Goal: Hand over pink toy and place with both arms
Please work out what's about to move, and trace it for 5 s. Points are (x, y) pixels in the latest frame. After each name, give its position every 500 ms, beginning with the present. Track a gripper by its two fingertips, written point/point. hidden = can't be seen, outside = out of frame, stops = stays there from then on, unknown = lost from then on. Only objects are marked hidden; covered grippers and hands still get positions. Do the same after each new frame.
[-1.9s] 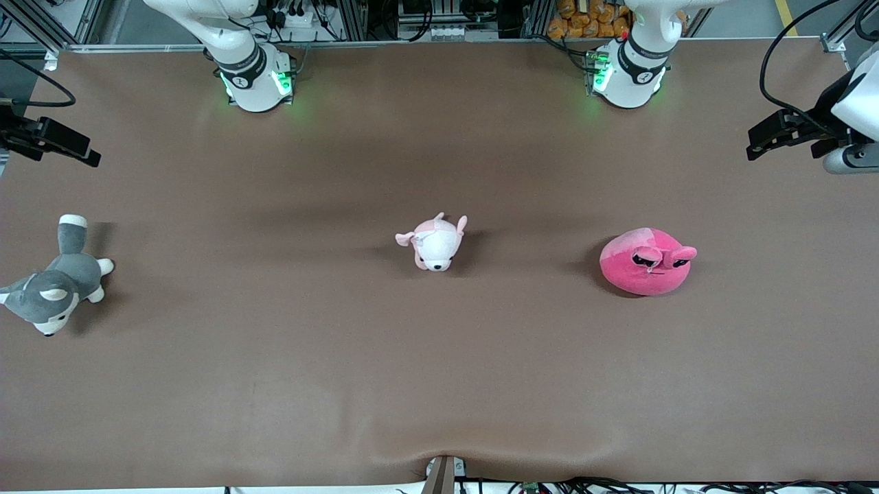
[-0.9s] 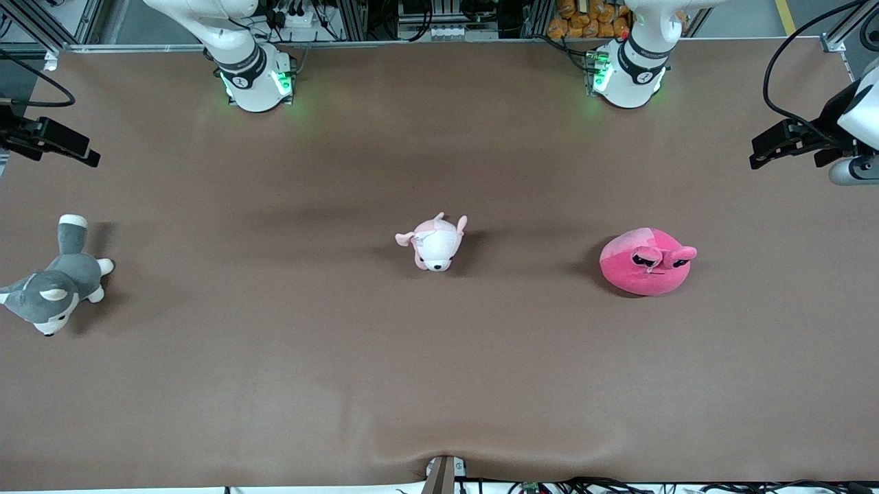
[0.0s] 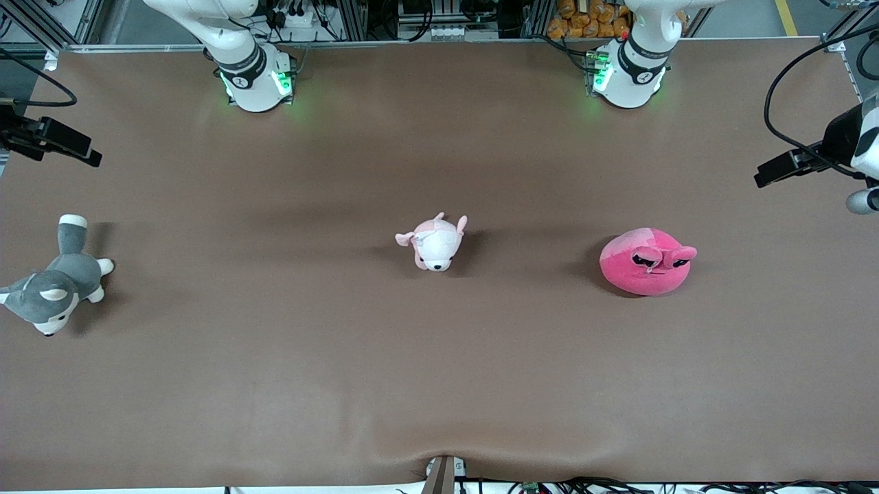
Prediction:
round bright pink plush toy: (646, 262) (646, 262) (646, 262) (646, 262) (646, 262) (646, 262) (645, 262) (642, 264) (630, 263) (594, 252) (559, 241)
robot's left gripper: (763, 184)/(817, 168) (762, 202)/(803, 173) (747, 228)/(767, 188) (731, 249)/(737, 205) (714, 273)/(707, 230) (700, 277)/(693, 235) (680, 273)/(675, 245) (672, 262)/(671, 256) (661, 262)/(660, 257) (646, 259)/(644, 253) (591, 228)/(590, 222)
robot's right gripper: (45, 156)/(98, 161) (45, 156)/(98, 161) (45, 156)/(98, 161) (48, 157)/(101, 162) (45, 157)/(98, 162) (44, 157)/(97, 162) (44, 157)/(97, 162) (44, 157)/(97, 162) (45, 157)/(98, 162) (45, 157)/(98, 162) (72, 176)/(122, 178)

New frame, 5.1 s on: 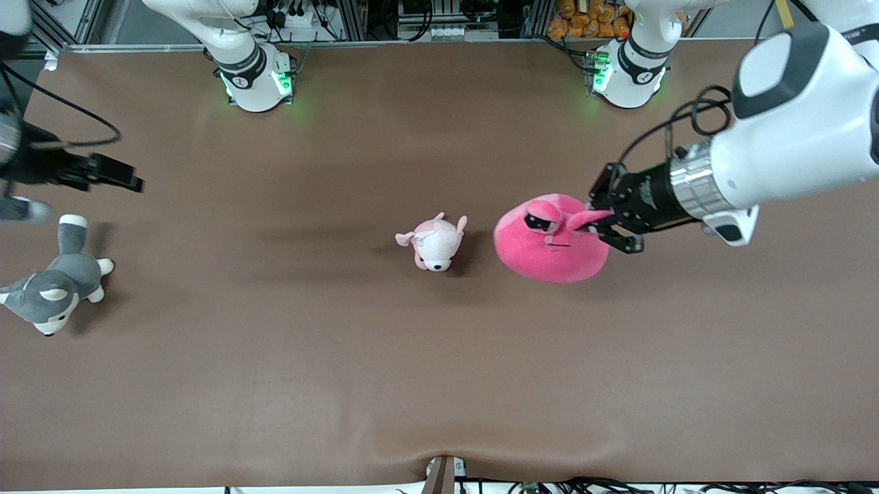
round bright pink plush toy: (552, 239) (465, 229) (406, 220) (395, 228) (387, 228) (385, 228) (387, 228) (389, 227) (315, 250) (230, 256) (225, 245)
robot's left gripper: (578, 223)/(577, 216) (478, 207)/(476, 201) (414, 199)/(412, 193) (397, 203)/(395, 197) (389, 205)/(387, 200) (389, 206)/(387, 200) (390, 207)/(388, 201) (391, 208)/(388, 201) (423, 245)/(404, 206) (505, 281)/(496, 231) (604, 284)/(617, 238)
robot's right gripper: (92, 186)/(141, 186) (199, 215)/(245, 201) (250, 225)/(287, 194) (300, 203)/(336, 163) (322, 207)/(360, 167) (319, 227)/(359, 188) (346, 222)/(372, 194) (353, 216)/(358, 210) (291, 232)/(295, 228) (191, 248)/(194, 245) (184, 241)/(186, 237)

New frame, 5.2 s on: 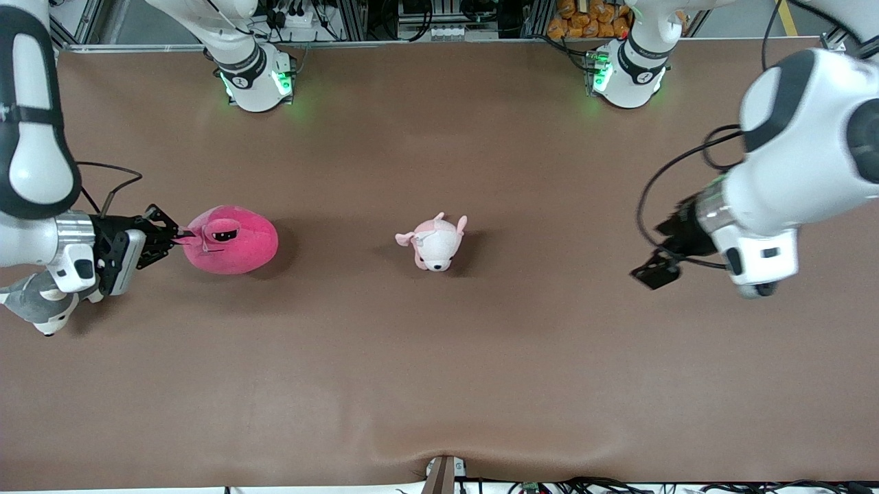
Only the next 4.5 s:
robot's left gripper: (640, 275)/(661, 232) (719, 233)/(762, 204) (744, 185)/(799, 172) (739, 163)/(795, 151) (746, 153)/(803, 142) (746, 151)/(804, 140) (747, 150)/(805, 139) (747, 147)/(805, 135) stops
robot's right gripper: (190, 239)/(192, 235) (193, 246)/(194, 243) (185, 261)/(190, 248) (157, 274)/(177, 242) (137, 247)/(172, 220) (63, 202)/(116, 183) (33, 166)/(87, 163) (26, 156)/(79, 161) (17, 154)/(73, 160) (24, 152)/(80, 158)

